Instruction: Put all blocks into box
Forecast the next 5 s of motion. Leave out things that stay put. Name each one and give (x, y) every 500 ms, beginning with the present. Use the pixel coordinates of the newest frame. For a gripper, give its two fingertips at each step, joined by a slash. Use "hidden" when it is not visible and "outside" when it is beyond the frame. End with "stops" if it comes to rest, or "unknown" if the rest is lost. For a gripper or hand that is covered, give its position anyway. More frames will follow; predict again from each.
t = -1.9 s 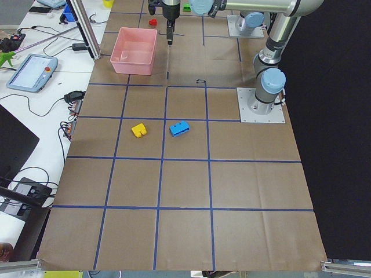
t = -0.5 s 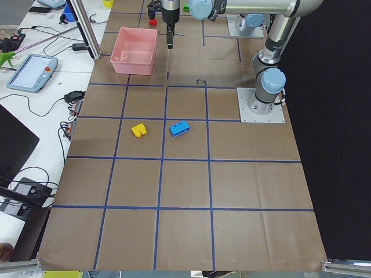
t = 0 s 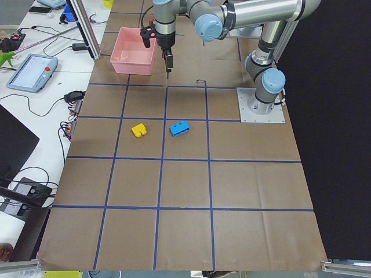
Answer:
robot's left gripper: (168, 70)/(165, 57) (176, 103)/(166, 89) (179, 126)/(168, 113) (180, 130)/(169, 119) (181, 130)/(169, 120) (178, 132)/(167, 122) (179, 133)/(168, 123) (182, 134)/(171, 124) (182, 134)/(171, 124) (182, 135)/(173, 126) (181, 134)/(174, 127)
robot's right gripper: outside outside outside outside outside (180, 2)/outside (183, 5)/outside (185, 8)/(185, 2) (185, 10)/(186, 4) (187, 11)/(187, 5) (188, 11)/(189, 5)

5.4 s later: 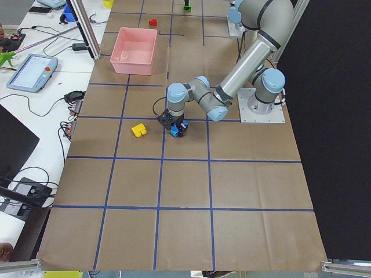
blue block: (179, 128) (164, 121) (147, 94) (140, 71) (133, 48) (132, 47) (133, 53) (134, 59) (134, 63) hidden hidden
green block: (187, 8) (187, 7) (187, 6) hidden hidden hidden hidden hidden hidden hidden (137, 35)
robot's left gripper: (178, 133)/(171, 126) (165, 127)/(158, 119) (144, 95)/(139, 86) (133, 67)/(131, 58) (130, 51)/(130, 43) (129, 56)/(129, 48) (126, 57)/(127, 48) (125, 45)/(126, 33) (120, 58)/(119, 45) (117, 99)/(113, 85) (125, 122)/(117, 111)
robot's right gripper: (189, 10)/(189, 4) (189, 10)/(189, 6) (189, 9)/(189, 5) outside outside outside outside (154, 3)/outside (146, 19)/(150, 17) (137, 33)/(141, 30) (136, 37)/(142, 35)

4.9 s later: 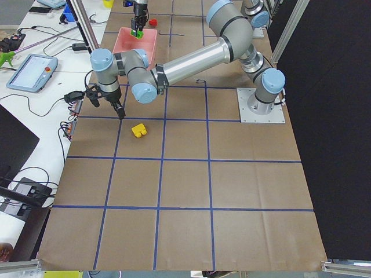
yellow block: (139, 130) (139, 130) (139, 130) (139, 130) (139, 130) (139, 130) (139, 130) (135, 126) (125, 115) (122, 92) (123, 64)
green block: (137, 34) (137, 40) (138, 47) (138, 54) stops
robot's left gripper: (122, 118)/(114, 105) (135, 130)/(127, 120) (142, 134)/(134, 123) (144, 137)/(136, 126) (144, 136)/(135, 125) (144, 136)/(136, 126) (144, 136)/(138, 128) (143, 133)/(137, 126) (133, 124)/(129, 115) (119, 92)/(119, 83) (119, 56)/(119, 47)
robot's right gripper: (136, 37)/(141, 35) (136, 36)/(143, 33) (140, 26)/(144, 21) (149, 10)/(150, 3) (154, 14)/(154, 7) (157, 20)/(156, 13) (156, 24)/(156, 17) (156, 25)/(156, 18) (156, 25)/(157, 19) (156, 26)/(157, 22) (156, 25)/(156, 22)

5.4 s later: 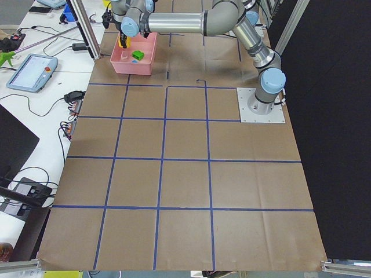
yellow block: (124, 42) (127, 46) (127, 54) (128, 57) stops
red block: hidden hidden hidden hidden (136, 21) (134, 29) (141, 40) (150, 51) stops
robot's left gripper: (125, 48)/(125, 40) (128, 54)/(129, 47) (124, 49)/(124, 38) (123, 52)/(122, 40) (146, 51)/(145, 39) (163, 46)/(162, 35) (165, 43)/(165, 32) (166, 44)/(166, 33) (166, 45)/(166, 33) stops
robot's right gripper: (154, 20)/(154, 18) (155, 13)/(155, 10) (155, 6)/(155, 3) (153, 6)/(153, 3) (143, 21)/(145, 20) (137, 35)/(139, 33) (137, 36)/(140, 32) (140, 32)/(144, 27) (154, 18)/(156, 11) (178, 1)/outside outside

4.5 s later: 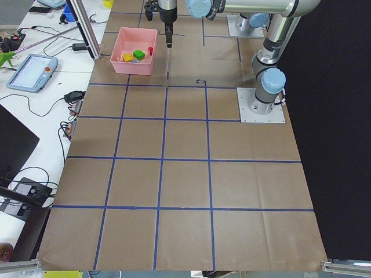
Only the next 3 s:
robot's right gripper: (178, 0)/outside outside outside outside outside outside outside

